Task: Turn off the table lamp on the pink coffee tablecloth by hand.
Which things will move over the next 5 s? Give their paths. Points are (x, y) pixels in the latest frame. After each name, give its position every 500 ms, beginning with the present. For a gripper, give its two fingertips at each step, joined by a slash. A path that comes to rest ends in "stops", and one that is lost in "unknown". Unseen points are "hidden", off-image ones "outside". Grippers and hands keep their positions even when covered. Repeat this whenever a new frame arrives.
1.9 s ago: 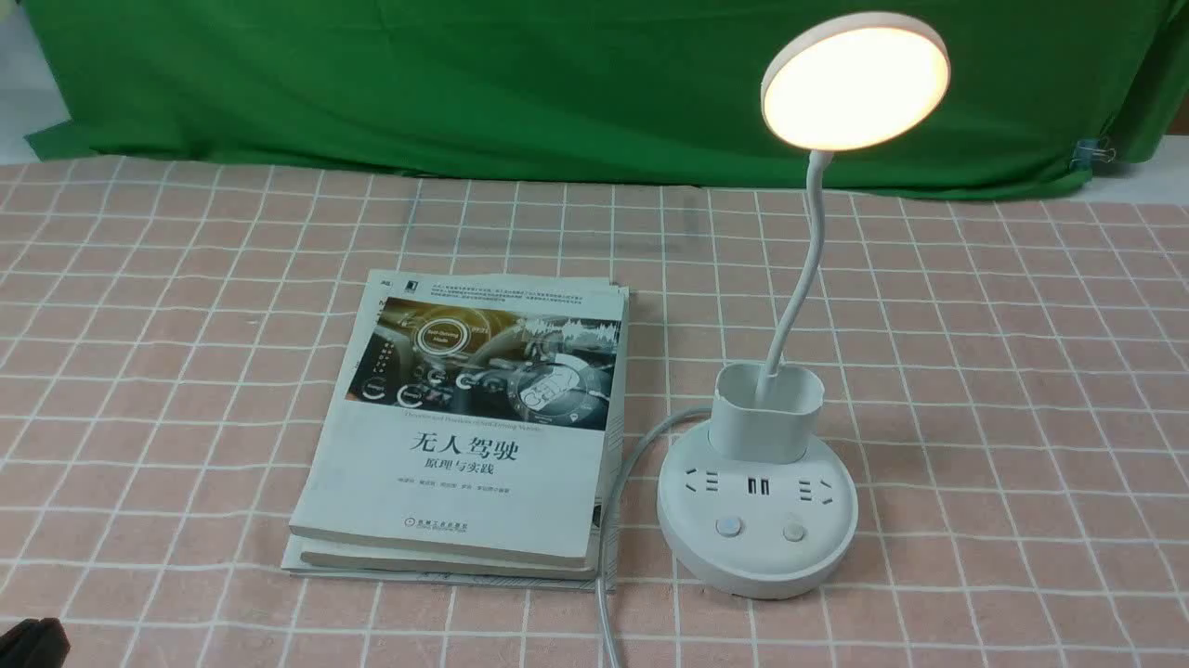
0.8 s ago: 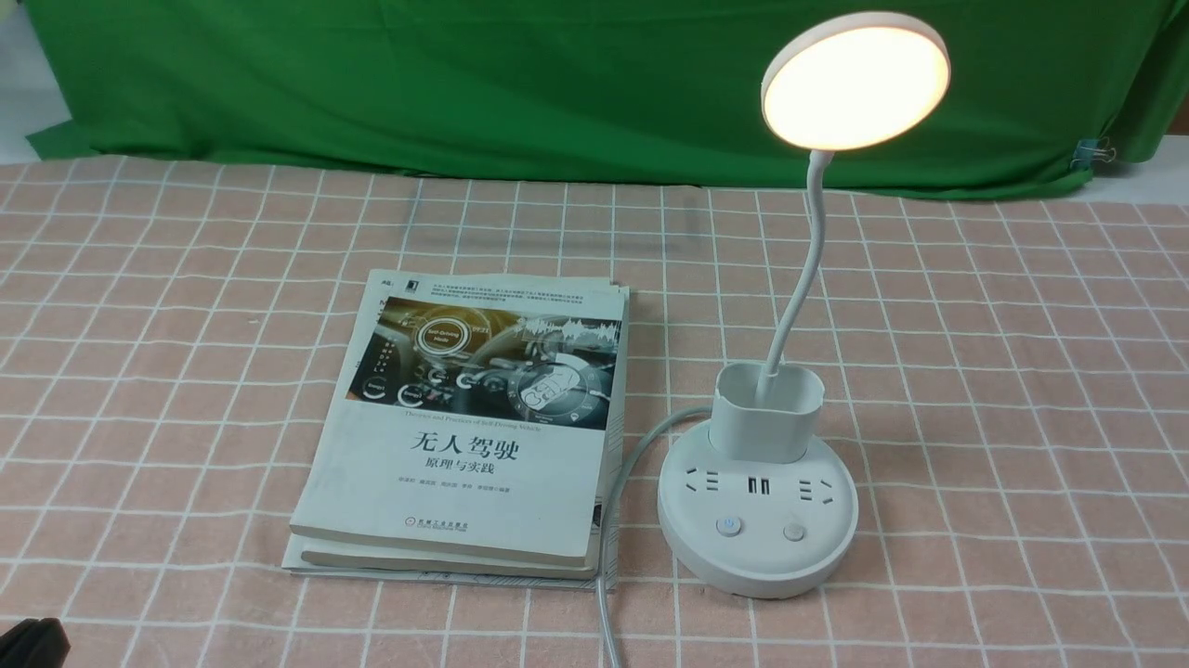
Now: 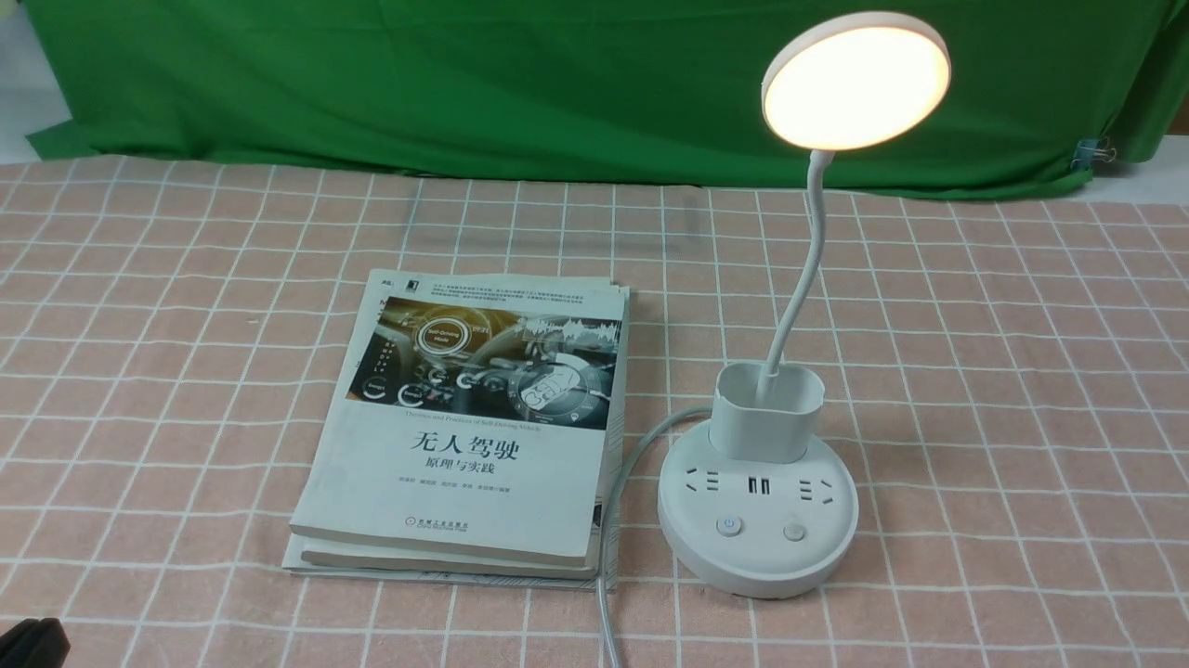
robot's right gripper: outside outside (1075, 519)/(1081, 518) (774, 477)/(780, 475) (757, 473)/(763, 471) (753, 471)/(760, 469) (765, 484)/(771, 482) (766, 462)/(773, 460) (763, 491)/(769, 489) (775, 426)/(782, 424) (759, 476)/(764, 474)

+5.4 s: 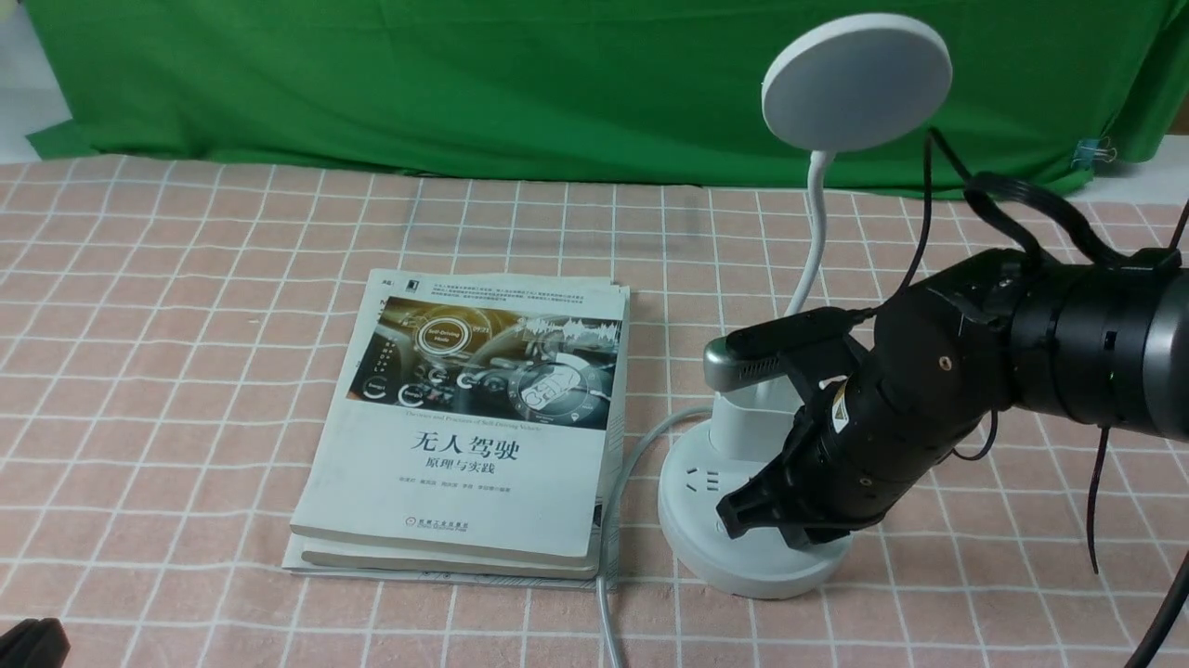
robot's right gripper: (760, 494)/(766, 492) (758, 492)/(764, 490) (772, 463)/(778, 461) (916, 554)/(925, 550) (928, 471)/(934, 468) outside outside outside outside stops

